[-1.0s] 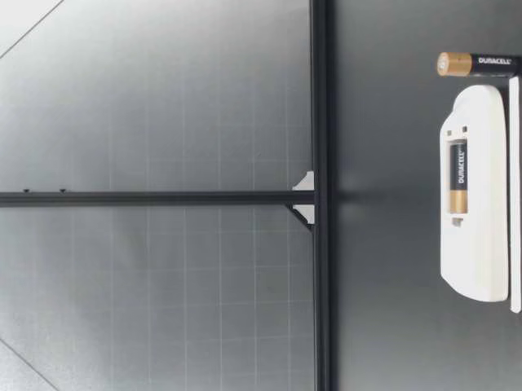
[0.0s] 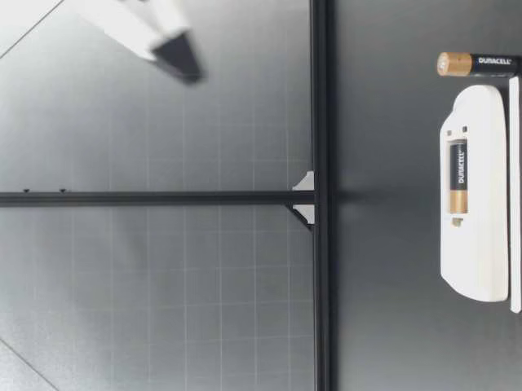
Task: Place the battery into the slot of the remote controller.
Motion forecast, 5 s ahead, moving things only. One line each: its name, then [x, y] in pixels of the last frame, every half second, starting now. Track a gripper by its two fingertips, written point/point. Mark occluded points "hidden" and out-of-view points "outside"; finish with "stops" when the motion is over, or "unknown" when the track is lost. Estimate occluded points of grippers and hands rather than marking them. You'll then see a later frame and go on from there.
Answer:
black and copper Duracell battery: [480, 65] [480, 65] [480, 65] [480, 65] [472, 69] [435, 86] [407, 104] [416, 125] [426, 147] [435, 165] [443, 167]
robot's left gripper: outside outside outside outside outside outside [206, 388]/[206, 388] [368, 296]/[368, 296] [429, 272]/[429, 272] [453, 273]/[453, 273] [453, 275]/[453, 275]
robot's right gripper: [188, 62]/[188, 62] [334, 66]/[333, 67] [395, 50]/[361, 70] [451, 41]/[410, 63] [468, 47]/[429, 66] [456, 55]/[439, 63] [378, 93]/[366, 98] [372, 134]/[361, 136] [401, 140]/[389, 142] [428, 143]/[415, 144] [447, 139]/[433, 140]

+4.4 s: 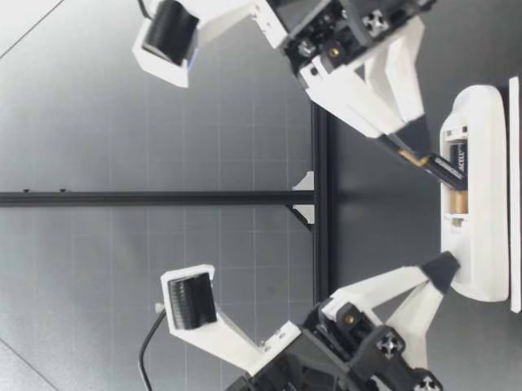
black and copper Duracell battery: [433, 165] [441, 167] [449, 169] [456, 168] [458, 165] [458, 165] [458, 165] [458, 165] [459, 168] [462, 175] [465, 176]
robot's right gripper: [421, 142]/[408, 143] [440, 145]/[426, 145] [455, 138]/[440, 139] [442, 134]/[419, 137] [423, 142]/[391, 142] [383, 100]/[387, 93] [409, 105]/[411, 102] [417, 114]/[419, 111] [425, 124]/[427, 122] [446, 127]/[447, 125] [449, 102]/[450, 99]

